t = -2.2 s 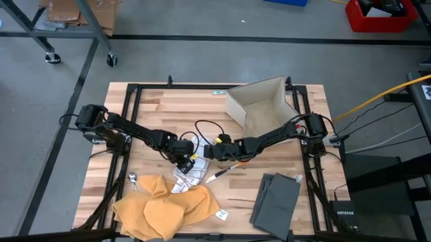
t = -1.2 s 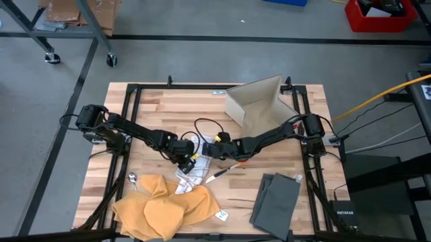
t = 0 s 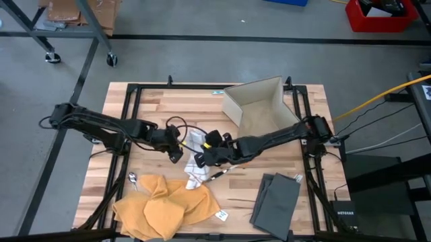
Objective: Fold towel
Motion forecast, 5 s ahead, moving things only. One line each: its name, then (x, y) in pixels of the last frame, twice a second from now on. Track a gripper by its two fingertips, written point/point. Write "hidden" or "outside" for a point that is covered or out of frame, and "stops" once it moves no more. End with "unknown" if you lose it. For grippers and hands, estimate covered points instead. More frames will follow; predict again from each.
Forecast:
white checked towel: (197, 160) (205, 169) (219, 188) (242, 206) (261, 224) (263, 220) (266, 216) (271, 212) (275, 209) (279, 206) (281, 203)
dark gray cloth: (275, 204) (275, 204) (275, 204) (275, 204) (275, 204) (275, 204) (275, 204) (275, 204) (277, 201) (279, 197) (280, 195)
robot's left gripper: (178, 149)/(181, 153) (179, 145)/(182, 148) (179, 145)/(182, 148) (179, 145)/(182, 148) (179, 145)/(182, 148) (194, 156)/(195, 160) (228, 179)/(228, 183) (260, 194)/(260, 199) (265, 181)/(266, 186) (263, 184)/(264, 190) (261, 186)/(262, 192)
robot's right gripper: (201, 146)/(202, 145) (206, 159)/(207, 158) (227, 185)/(227, 185) (253, 206)/(253, 205) (270, 229)/(270, 229) (269, 220)/(269, 220) (273, 213)/(273, 212) (280, 202)/(281, 201) (284, 200)/(285, 200) (290, 190)/(291, 189) (293, 191)/(296, 188)

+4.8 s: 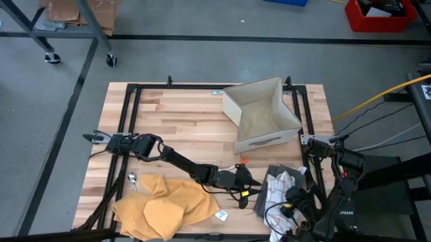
white checked towel: (281, 204) (282, 203) (283, 202) (282, 201) (280, 198) (270, 191) (267, 188) stops
dark gray cloth: (279, 196) (280, 195) (281, 194) (281, 194) (279, 193) (271, 184) (267, 180) stops
robot's left gripper: (261, 186)/(262, 192) (261, 186)/(262, 192) (264, 185)/(264, 191) (266, 183)/(266, 190) (267, 177)/(266, 185) (252, 175)/(252, 183) (217, 181)/(218, 189) (205, 182)/(206, 189) stops
robot's right gripper: (292, 189)/(293, 188) (294, 191)/(301, 185) (292, 192)/(300, 185) (284, 211)/(292, 203) (276, 205)/(283, 198) (262, 192)/(270, 185) (262, 196)/(269, 187) (233, 205)/(238, 196) (217, 200)/(222, 191) (212, 204)/(217, 196) (206, 208)/(211, 201)

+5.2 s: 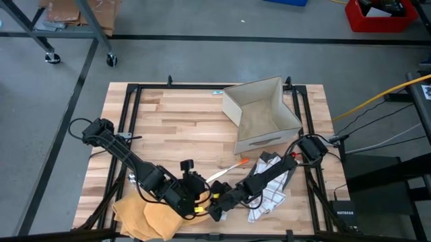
orange towel: (164, 208) (164, 208) (166, 207) (173, 206) (179, 205) (179, 205) (179, 204) (183, 198) (193, 184) (197, 165) (197, 156)
robot's left gripper: (206, 182)/(206, 189) (206, 182)/(206, 189) (206, 181)/(207, 188) (208, 165)/(209, 172) (203, 171)/(204, 178) (194, 169)/(195, 175) (189, 172)/(189, 173) (188, 174)/(188, 174) (189, 157)/(189, 157) (181, 127)/(181, 127) (176, 127)/(176, 127)
robot's right gripper: (206, 211)/(210, 204) (207, 204)/(208, 202) (212, 195)/(212, 195) (223, 188)/(223, 187) (225, 188)/(225, 187) (225, 189)/(225, 188) (224, 187)/(225, 187) (221, 179)/(222, 179) (224, 158)/(224, 157) (218, 130)/(219, 130) (217, 127)/(217, 126)

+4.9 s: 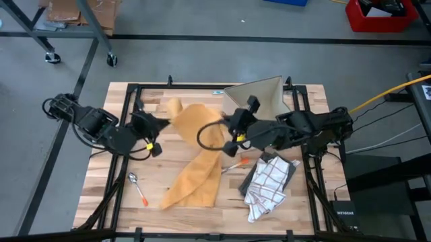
orange towel: (197, 153) (199, 169) (201, 178) stops
robot's left gripper: (173, 120)/(173, 120) (183, 147)/(183, 147) (194, 156)/(194, 158) (196, 149)/(198, 156) (206, 146)/(208, 152) (228, 158)/(227, 165) (231, 167)/(227, 174) (228, 173)/(225, 180) (224, 176)/(221, 183) (225, 181)/(221, 187) (226, 182)/(222, 188)
robot's right gripper: (218, 118)/(218, 117) (225, 147)/(225, 146) (225, 151)/(226, 150) (225, 151)/(226, 151) (234, 162)/(234, 161) (242, 170)/(242, 170) (240, 176)/(240, 175) (237, 174)/(237, 174) (237, 174)/(237, 173) (237, 174)/(237, 174) (239, 177)/(239, 177)

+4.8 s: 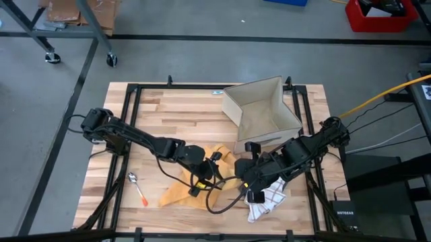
robot's left gripper: (225, 184)/(221, 190) (228, 176)/(225, 182) (230, 179)/(227, 185) (232, 190)/(228, 196) (235, 198)/(231, 203) (226, 209)/(223, 213) (233, 182)/(231, 185) (221, 163)/(220, 167) (219, 165)/(217, 168) (229, 163)/(227, 167) (229, 160)/(228, 163)
robot's right gripper: (238, 176)/(238, 175) (240, 181)/(240, 180) (243, 198)/(242, 197) (240, 202)/(240, 202) (237, 206)/(237, 205) (239, 204)/(239, 204) (242, 206)/(241, 205) stops

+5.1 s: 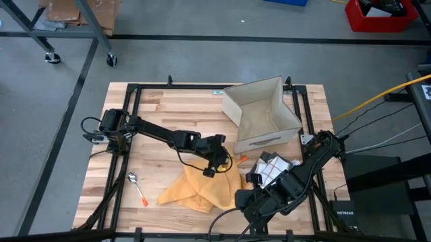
orange towel: (205, 183) (205, 183) (205, 183) (203, 186) (201, 189) (199, 192) (198, 192) (193, 184) (194, 160) (188, 117) (181, 73)
robot's left gripper: (229, 159)/(228, 163) (230, 153)/(227, 163) (224, 163)/(219, 170) (220, 160)/(215, 166) (211, 164)/(206, 168) (206, 167)/(205, 168) (201, 167)/(201, 167) (187, 149)/(187, 149) (172, 115)/(172, 115) (160, 79)/(160, 79) (120, 40)/(120, 40)
robot's right gripper: (243, 208)/(243, 207) (244, 209)/(244, 208) (244, 209)/(244, 209) (244, 210)/(244, 209) (244, 210)/(244, 209) (243, 209)/(243, 208) (241, 199)/(241, 198) (237, 165)/(237, 164) (230, 115)/(231, 114) (219, 73)/(220, 73) (221, 36)/(222, 36)

